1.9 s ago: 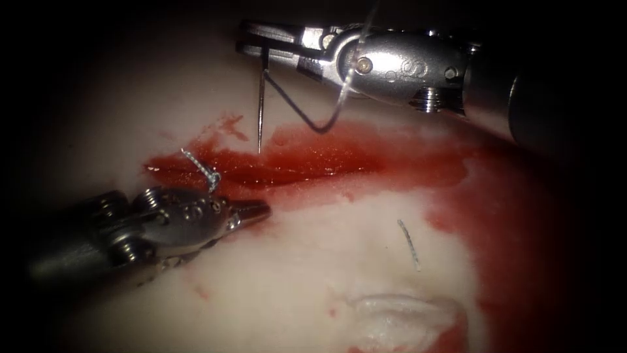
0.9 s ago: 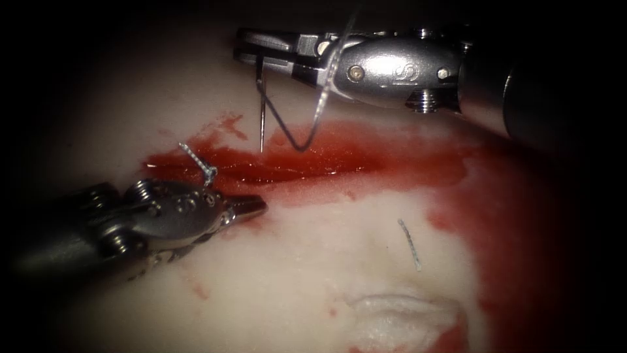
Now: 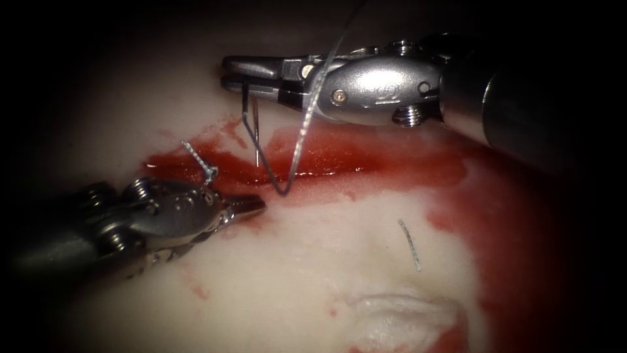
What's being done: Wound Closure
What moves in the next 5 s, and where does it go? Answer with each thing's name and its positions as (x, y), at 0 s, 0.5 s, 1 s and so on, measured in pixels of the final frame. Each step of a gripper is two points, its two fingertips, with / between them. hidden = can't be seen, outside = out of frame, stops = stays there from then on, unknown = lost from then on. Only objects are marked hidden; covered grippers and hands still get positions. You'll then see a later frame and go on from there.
curved suture needle: (254, 120) (252, 114) (251, 112) (251, 120) (252, 126) (252, 128) (252, 130) (250, 135) (251, 140) stops
braided suture thread: (301, 137) (292, 140) (289, 142) (290, 151) (288, 154) (284, 145) (279, 137) (270, 144) (268, 153) (265, 139) (266, 100)
left gripper: (262, 199)/(265, 208) (262, 199)/(265, 208) (262, 199)/(265, 208) (261, 199)/(265, 208) (260, 203)/(264, 211) (258, 212)/(262, 220) (257, 221)/(261, 228) stops
right gripper: (223, 63)/(221, 82) (218, 57)/(217, 76) (216, 54)/(215, 74) (216, 68)/(216, 88) (217, 76)/(217, 96) (218, 76)/(217, 96) (219, 76)/(218, 96) (212, 86)/(212, 105) (209, 97)/(211, 115) (217, 89)/(217, 108) (225, 80)/(222, 99)

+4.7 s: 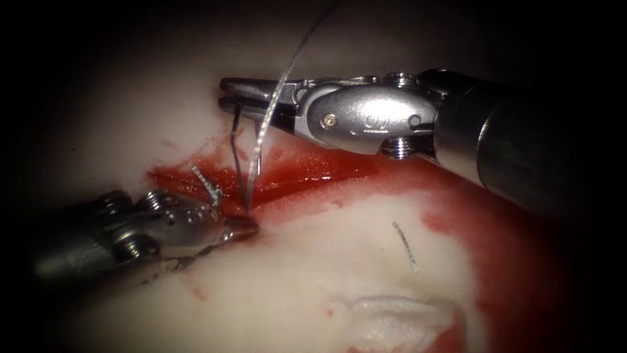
curved suture needle: (253, 137) (255, 140) (256, 151) (259, 164) (264, 189) (267, 196) (264, 182) (261, 169) (261, 170) (256, 181) (263, 198)
braided suture thread: (264, 130) (268, 80) (274, 60) (272, 44) (245, 45) (245, 48) (253, 44) (261, 39) (265, 41) (269, 61) (276, 41)
left gripper: (255, 223)/(258, 230) (255, 224)/(258, 232) (254, 224)/(257, 233) (253, 225)/(256, 233) (251, 225)/(254, 233) (249, 221)/(251, 234) (243, 201)/(244, 237) (237, 180)/(237, 240) (274, 185)/(266, 243) (279, 205)/(280, 222) (283, 217)/(285, 233)
right gripper: (220, 84)/(219, 103) (227, 77)/(223, 97) (228, 86)/(225, 105) (229, 99)/(227, 117) (234, 129)/(232, 144) (241, 140)/(238, 156) (251, 111)/(245, 140) (262, 83)/(252, 125) (362, 0)/(356, 5) (350, 0)/(339, 14) (337, 6)/(324, 36)

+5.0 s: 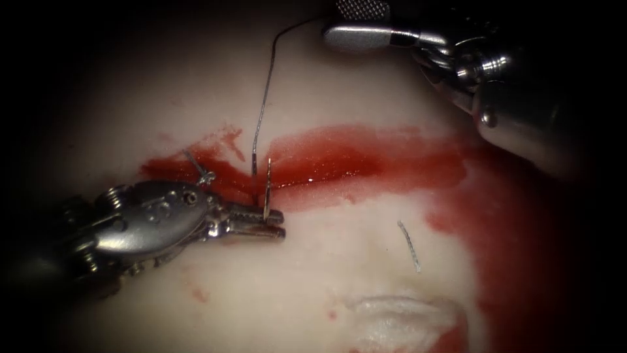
curved suture needle: (263, 198) (258, 195) (201, 175) (148, 139) (118, 87) (69, 54) hidden hidden hidden hidden hidden
braided suture thread: (276, 41) (287, 66) (283, 94) (266, 116) (258, 150) (252, 161) (230, 158) (209, 155) (191, 152) stops
left gripper: (283, 217)/(285, 233) (282, 209)/(283, 218) (218, 148)/(219, 155) (147, 79)/(150, 88) (96, 57)/(99, 65) outside outside outside outside outside outside
right gripper: (337, 6)/(324, 36) (299, 70)/(297, 79) (249, 132)/(249, 142) (217, 206)/(218, 217) (230, 282)/(233, 294) (291, 302)/(297, 317) (271, 238)/(284, 272) (252, 174)/(272, 227) (234, 133)/(261, 199) (227, 169)/(256, 221) (245, 202)/(258, 228)

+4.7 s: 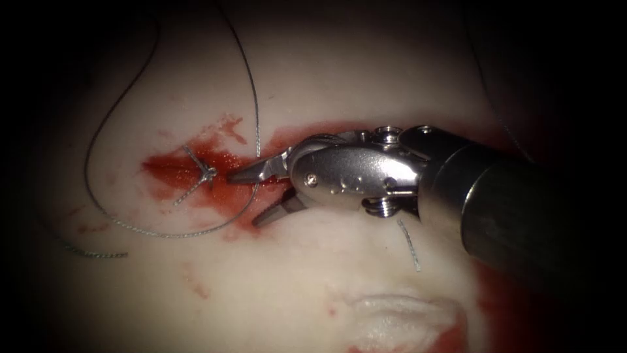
curved suture needle: hidden hidden (85, 80) (88, 90) (89, 92) (92, 95) (94, 97) (96, 99) stops
braided suture thread: (191, 155) (194, 155) (255, 181) (250, 196) (245, 196) (245, 196) (252, 194) (269, 194) (283, 208) (292, 209) (294, 206)
left gripper: outside outside outside outside outside outside (84, 68)/(84, 75) (89, 71)/(89, 78) (90, 72)/(90, 79) (93, 73)/(93, 80) (95, 74)/(95, 81)
right gripper: (226, 178)/(254, 224) (258, 218)/(262, 230) (321, 331)/(326, 343) (294, 349)/(308, 352) (277, 165)/(277, 174) (263, 186)/(264, 194) (268, 204)/(271, 212) (305, 215)/(309, 224) (348, 214)/(351, 224) (325, 192)/(327, 201) (268, 192)/(268, 200)

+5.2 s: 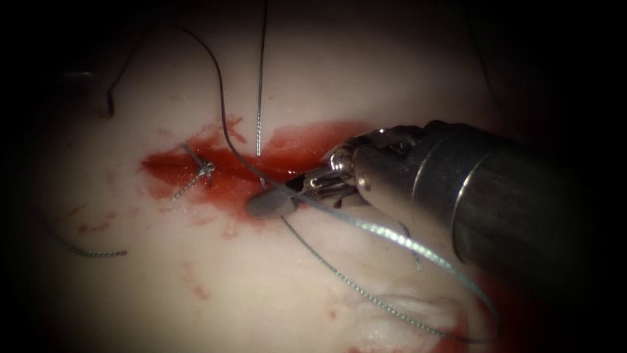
braided suture thread: (294, 206) (306, 216) (295, 212) (298, 228) (300, 230) (297, 227) (294, 223) (292, 207) (282, 198) (276, 196) (276, 196)
right gripper: (248, 201)/(248, 210) (318, 243)/(322, 251) (426, 318)/(427, 334) (386, 207)/(367, 252) (309, 168)/(273, 200) (255, 193)/(249, 204) (264, 214)/(265, 223) (362, 278)/(365, 287) (469, 315)/(474, 325) (444, 214)/(422, 243) (349, 161)/(305, 201)

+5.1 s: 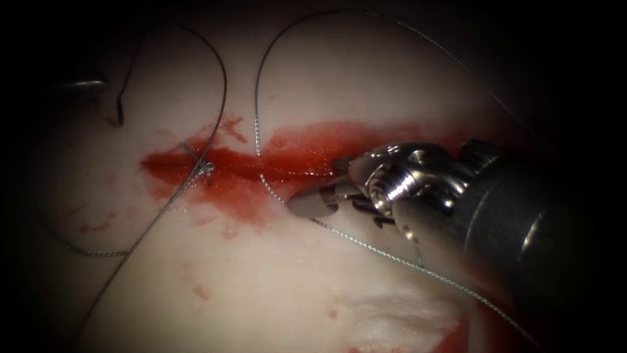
braided suture thread: (276, 196) (274, 192) (278, 181) (278, 179) (287, 183) (291, 183) (297, 189) (295, 197) (289, 204) stops
left gripper: (106, 82)/(106, 89) (108, 83)/(108, 90) (108, 84)/(108, 91) (109, 84)/(109, 91) (110, 86)/(110, 93) (113, 88)/(113, 95) (112, 88)/(112, 95) (112, 89)/(112, 96) (113, 90)/(113, 97) (117, 92)/(117, 99) (118, 92)/(118, 99)
right gripper: (333, 167)/(288, 207) (266, 188)/(253, 206) (291, 180)/(251, 225) (278, 175)/(256, 204) (311, 165)/(285, 215) (339, 197)/(340, 206) (469, 266)/(472, 275) (472, 252)/(463, 278) (374, 163)/(345, 220) (288, 177)/(260, 220) (301, 226)/(301, 234)

